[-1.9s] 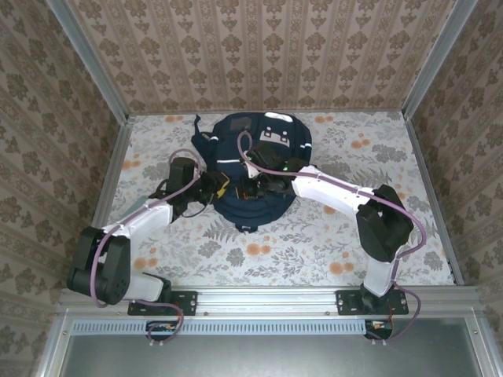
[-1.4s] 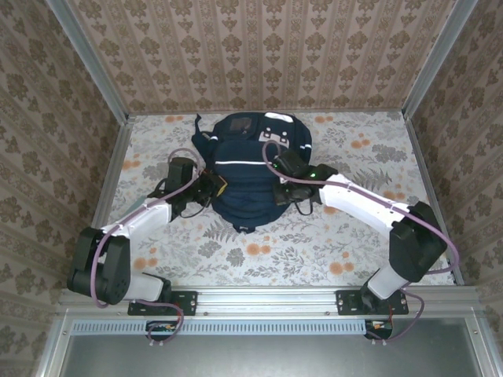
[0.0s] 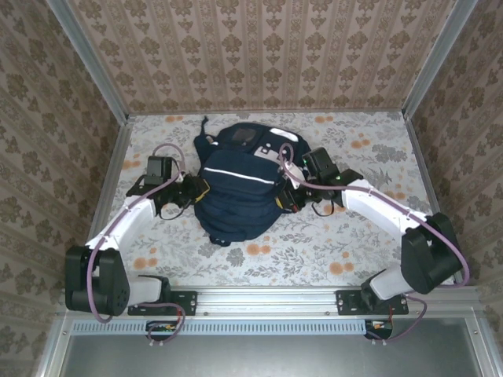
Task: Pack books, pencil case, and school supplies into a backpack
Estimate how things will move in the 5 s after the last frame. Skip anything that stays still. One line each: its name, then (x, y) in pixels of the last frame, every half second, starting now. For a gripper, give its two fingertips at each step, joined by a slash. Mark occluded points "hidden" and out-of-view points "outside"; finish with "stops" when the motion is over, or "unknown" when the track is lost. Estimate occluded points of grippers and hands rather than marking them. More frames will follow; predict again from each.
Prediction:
navy blue backpack: (247, 179) (250, 178) (253, 177) (255, 176) (255, 176) (255, 176) (255, 176) (257, 175) (257, 175) (263, 173) (279, 171)
left gripper: (209, 188)/(207, 185) (215, 190)/(212, 187) (220, 192)/(218, 189) (226, 194)/(223, 191) (224, 194)/(222, 191) (224, 194)/(222, 191) (224, 194)/(222, 191) (224, 194)/(222, 191) (225, 194)/(222, 191) (231, 193)/(229, 189) (249, 192)/(247, 189)
right gripper: (281, 207)/(277, 200) (283, 204)/(280, 197) (285, 201)/(283, 194) (288, 197)/(286, 191) (286, 187)/(284, 180) (273, 193)/(270, 185) (268, 201)/(265, 194) (268, 210)/(264, 204) (270, 212)/(266, 206) (276, 208)/(273, 202) (284, 212)/(281, 205)

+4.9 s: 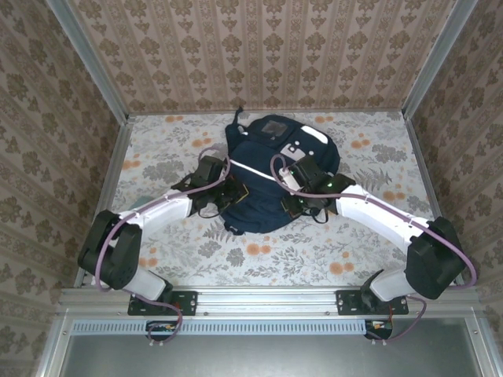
navy blue backpack: (276, 170) (289, 174) (288, 175) (288, 175) (275, 170) (268, 166) (277, 169) stops
left gripper: (248, 193)/(246, 190) (254, 188)/(251, 185) (233, 155)/(231, 149) (247, 158)/(245, 152) (239, 166)/(237, 162) (235, 174)/(233, 170) (246, 178)/(244, 174) (250, 181)/(248, 176) (263, 198)/(262, 193) (266, 196)/(266, 191) (257, 192)/(256, 187)
right gripper: (285, 210)/(282, 204) (277, 216)/(275, 209) (279, 213)/(277, 206) (279, 213)/(277, 206) (283, 204)/(281, 198) (279, 198)/(277, 193) (256, 200)/(255, 194) (275, 190)/(277, 180) (302, 175)/(305, 170) stops

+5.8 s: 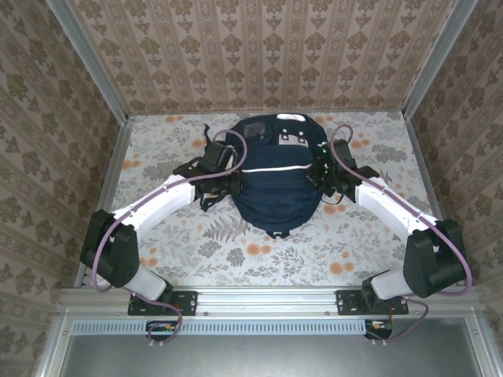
light blue pencil case: hidden (135, 214) (135, 214) (135, 214) (152, 207) (179, 194) (206, 182) (247, 164) (269, 151) (273, 149) (287, 153)
left gripper: (242, 186)/(241, 181) (225, 177)/(223, 166) (186, 182)/(180, 168) (160, 194)/(153, 180) (169, 194)/(163, 181) (191, 188)/(186, 175) (212, 182)/(209, 170) (249, 165)/(246, 155) (270, 153)/(267, 144) (271, 151)/(268, 141) (272, 158)/(269, 146)
right gripper: (306, 175)/(309, 170) (302, 169)/(305, 162) (301, 169)/(305, 158) (300, 172)/(305, 159) (297, 174)/(301, 161) (292, 175)/(297, 163) (287, 176)/(292, 164) (278, 169)/(283, 157) (271, 160)/(277, 149) (273, 158)/(279, 150) (287, 163)/(291, 155)

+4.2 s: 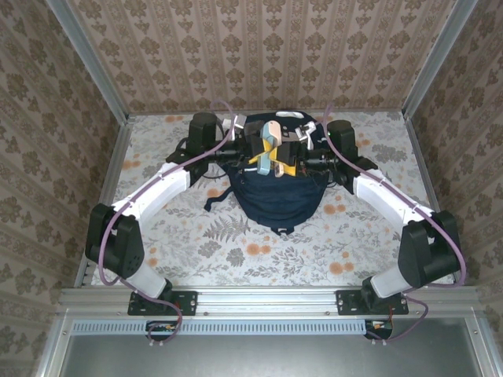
navy blue backpack: (276, 166) (276, 166) (276, 166) (276, 166) (276, 166) (276, 166) (276, 165) (275, 163) (278, 167) (283, 174) (283, 175)
light blue pencil case: (270, 148) (275, 150) (306, 158) (333, 168) (338, 173) (331, 177) (329, 177) (328, 177) (336, 167) (326, 166) (314, 174)
left gripper: (271, 150)/(269, 142) (272, 152)/(268, 141) (273, 169)/(271, 158) (280, 190)/(284, 180) (279, 188)/(286, 180) (274, 183)/(281, 176) (269, 182)/(275, 176) (263, 181)/(269, 177) (270, 166)/(275, 161) (289, 164)/(292, 158) (294, 163)/(296, 156)
right gripper: (270, 157)/(276, 148) (276, 159)/(280, 152) (305, 168)/(309, 160) (331, 178)/(335, 170) (336, 182)/(340, 175) (336, 187)/(340, 179) (336, 188)/(340, 180) (335, 188)/(339, 181) (342, 181)/(346, 173) (327, 181)/(330, 174) (306, 187)/(309, 179)

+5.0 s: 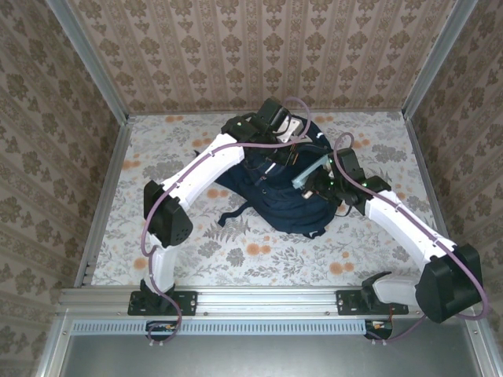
navy blue backpack: (283, 175) (283, 175) (283, 175) (283, 175) (281, 172) (280, 169) (279, 170) (278, 170) (277, 170) (276, 169) (271, 170)
light blue pencil case: (314, 174) (308, 170) (304, 169) (303, 171) (300, 168) (298, 164) (293, 163) (290, 163) (289, 163) (289, 165) hidden
left gripper: (294, 163)/(296, 156) (294, 163)/(296, 157) (288, 168)/(291, 162) (286, 170)/(289, 163) (284, 169)/(287, 162) (282, 169)/(285, 163) (282, 169)/(285, 163) (280, 168)/(283, 161) (280, 170)/(283, 164) (280, 174)/(284, 169) (281, 175)/(285, 170)
right gripper: (306, 187)/(309, 179) (300, 180)/(304, 172) (301, 170)/(306, 161) (303, 164)/(308, 154) (302, 161)/(307, 151) (305, 162)/(310, 152) (294, 164)/(299, 154) stops

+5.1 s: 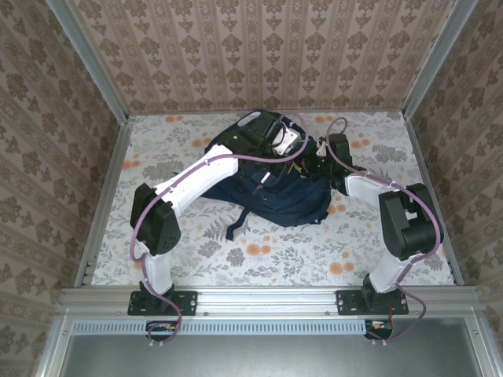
navy blue backpack: (270, 170) (269, 170) (269, 170) (269, 170) (268, 169) (274, 167) (280, 166) (282, 166) stops
left gripper: (281, 175)/(285, 170) (290, 184)/(298, 174) (299, 190)/(308, 178) (264, 178)/(264, 167) (266, 174)/(264, 168) (272, 176)/(270, 170) (278, 177)/(276, 171) stops
right gripper: (293, 163)/(298, 155) (317, 162)/(323, 152) (304, 165)/(310, 156) (299, 174)/(303, 167) (300, 174)/(303, 167) (294, 188)/(297, 179) (288, 202)/(291, 190) (285, 204)/(287, 193) (282, 202)/(284, 193) (280, 200)/(281, 194) (293, 202)/(294, 195)

